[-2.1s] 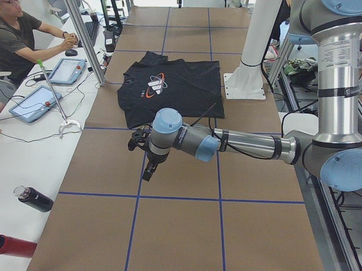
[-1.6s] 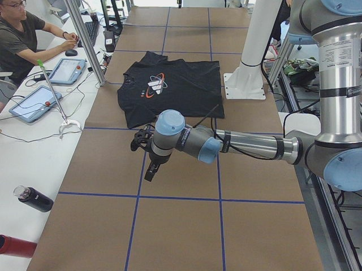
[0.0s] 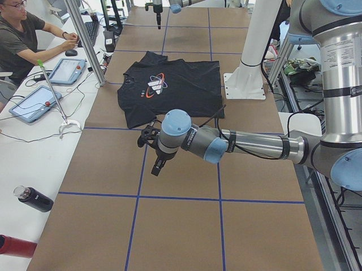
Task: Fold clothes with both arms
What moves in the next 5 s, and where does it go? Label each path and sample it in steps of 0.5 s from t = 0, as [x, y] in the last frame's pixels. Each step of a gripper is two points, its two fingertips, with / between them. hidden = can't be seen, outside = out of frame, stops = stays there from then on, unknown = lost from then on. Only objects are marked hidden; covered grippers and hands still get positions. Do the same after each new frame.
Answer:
robot's left gripper: [156, 172]/[165, 155] [156, 168]/[166, 151] [156, 166]/[166, 150] [156, 166]/[166, 149] [156, 166]/[166, 149] [156, 165]/[166, 149] [156, 165]/[166, 149] [156, 165]/[166, 149] [156, 164]/[166, 148] [156, 164]/[166, 147] [154, 162]/[164, 145]
robot's right gripper: [161, 29]/[161, 25] [152, 40]/[152, 35] [149, 46]/[149, 41] [148, 49]/[148, 44] [149, 51]/[148, 46] [149, 52]/[148, 49] [149, 52]/[149, 51] [149, 51]/[149, 51] [148, 51]/[148, 51] [146, 61]/[146, 61] [146, 66]/[146, 66]

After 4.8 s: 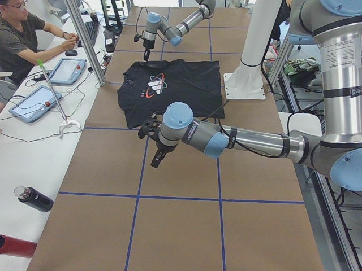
robot's left gripper: [156, 164]/[166, 147] [141, 147]/[150, 130] [135, 126]/[142, 111] [127, 131]/[134, 118] [125, 133]/[129, 122] [129, 130]/[131, 123] [129, 129]/[131, 123] [128, 129]/[130, 123] [129, 129]/[131, 124] [129, 126]/[129, 126] [130, 118]/[130, 118]
robot's right gripper: [146, 65]/[146, 65] [146, 70]/[147, 68] [155, 65]/[157, 61] [168, 53]/[170, 51] [170, 52]/[171, 49] [170, 52]/[171, 50] [170, 52]/[172, 50] stops

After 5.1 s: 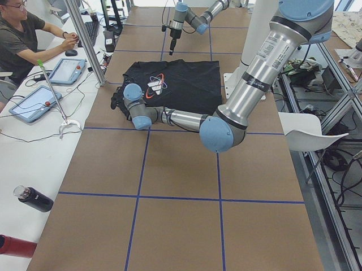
robot's left gripper: [131, 114]/[131, 114] [139, 96]/[139, 96] [145, 88]/[145, 88] [145, 88]/[145, 88] [149, 87]/[149, 77] [157, 81]/[157, 70] [160, 82]/[160, 71] [163, 80]/[163, 69] stops
robot's right gripper: [171, 55]/[172, 52] [171, 55]/[172, 52] [171, 56]/[172, 53] [170, 57]/[172, 53] [174, 57]/[176, 54] [192, 57]/[196, 53] [203, 54]/[207, 51] [207, 54]/[212, 51] [210, 57]/[216, 54] [212, 59]/[219, 56] [214, 61]/[221, 58]

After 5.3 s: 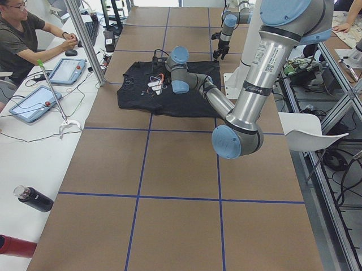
robot's left gripper: [164, 82]/[164, 70] [165, 84]/[165, 72] [165, 85]/[165, 73] [165, 86]/[165, 74] [165, 86]/[165, 74] [166, 87]/[165, 74] [179, 97]/[177, 86] [203, 109]/[198, 98] [217, 114]/[211, 106] [221, 118]/[217, 111] [224, 119]/[220, 113]

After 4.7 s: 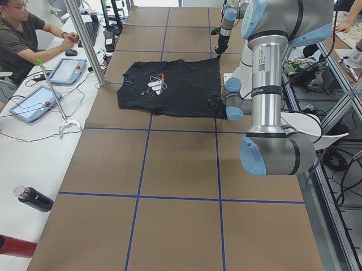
black printed T-shirt: [172, 88] [172, 88] [172, 88] [172, 88] [172, 88] [172, 87] [172, 85] [168, 85] [163, 86] [158, 86] [154, 87]
robot's left gripper: [223, 118]/[218, 112] [225, 120]/[221, 114] [225, 120]/[221, 115] [223, 117]/[223, 117] [223, 111]/[223, 111] [225, 106]/[225, 106] [225, 95]/[225, 95] [211, 88]/[211, 88] [186, 91]/[186, 91] [161, 92]/[161, 92] [142, 94]/[142, 94]
robot's right gripper: [219, 58]/[219, 58] [219, 58]/[219, 58] [219, 58]/[219, 58] [219, 58]/[219, 58] [219, 58]/[219, 58] [220, 54]/[220, 54] [220, 49]/[220, 49] [205, 43]/[205, 43] [188, 36]/[188, 36] [170, 37]/[170, 37] [159, 43]/[159, 43]

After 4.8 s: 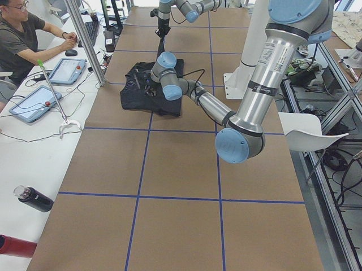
robot's left gripper: [147, 93]/[147, 93] [136, 97]/[136, 97] [130, 104]/[130, 104] [129, 108]/[129, 108] [125, 110]/[125, 110] [120, 112]/[119, 110] [119, 112]/[117, 105] [121, 108]/[119, 100] [122, 109]/[120, 101] stops
robot's right gripper: [163, 40]/[163, 40] [153, 48]/[153, 48] [148, 51]/[148, 51] [143, 53]/[143, 53] [141, 54]/[141, 54] [140, 55]/[140, 55] [140, 57]/[145, 55] [160, 58]/[166, 56] [167, 59]/[174, 57] [170, 61]/[177, 59] [173, 63]/[179, 61]

